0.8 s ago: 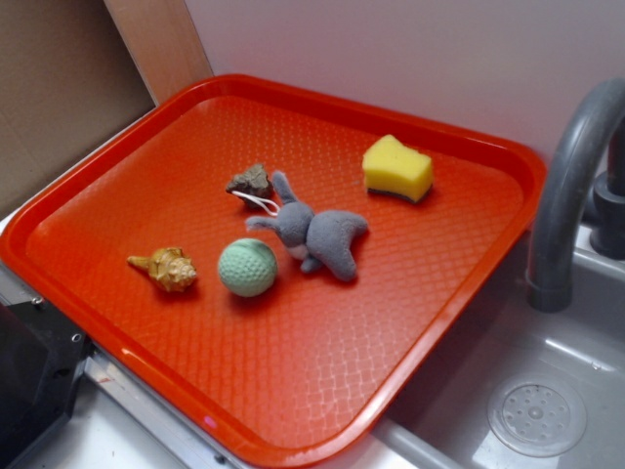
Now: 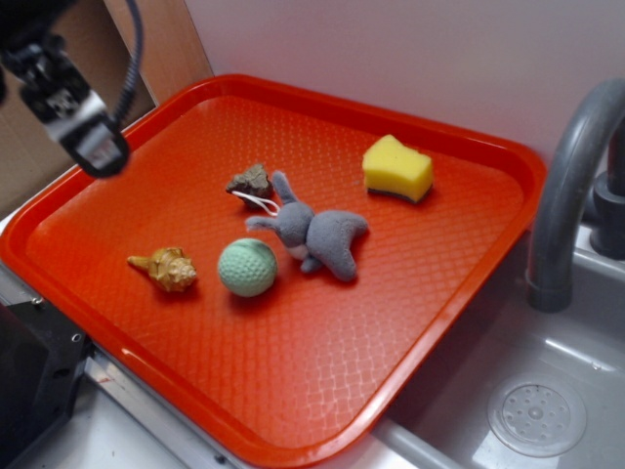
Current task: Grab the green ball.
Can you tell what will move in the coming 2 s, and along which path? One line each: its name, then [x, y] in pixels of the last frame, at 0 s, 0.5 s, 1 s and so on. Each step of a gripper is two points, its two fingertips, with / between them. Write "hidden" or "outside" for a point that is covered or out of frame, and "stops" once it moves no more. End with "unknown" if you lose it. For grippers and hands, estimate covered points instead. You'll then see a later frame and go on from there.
green dimpled ball: [247, 267] [249, 267] [248, 264] [179, 184] [66, 57]
robot's right gripper: [87, 95]/[118, 137] [213, 199]/[236, 253] [267, 263]/[288, 313] [223, 217]/[241, 250] [87, 59]/[117, 76]

